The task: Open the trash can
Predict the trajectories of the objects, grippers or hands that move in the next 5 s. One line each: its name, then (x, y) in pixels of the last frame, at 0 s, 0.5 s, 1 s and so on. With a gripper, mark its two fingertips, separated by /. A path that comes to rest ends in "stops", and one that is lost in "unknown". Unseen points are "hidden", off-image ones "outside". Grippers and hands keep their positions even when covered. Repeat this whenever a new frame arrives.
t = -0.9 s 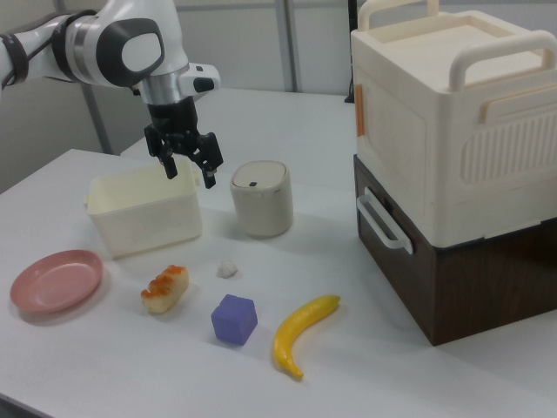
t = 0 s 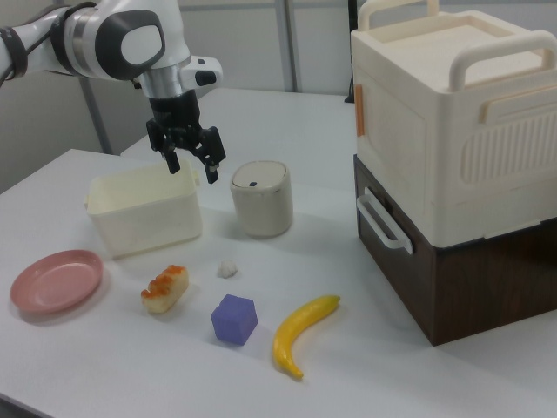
black robot gripper: (174, 172)/(212, 181) (173, 173)/(211, 183) (171, 175)/(209, 185) (170, 177)/(208, 186) (165, 180)/(204, 189) (186, 179)/(215, 185) (212, 177)/(231, 181) (238, 175)/(246, 176) (243, 171)/(248, 172) (226, 169)/(239, 171) (168, 167)/(206, 174)

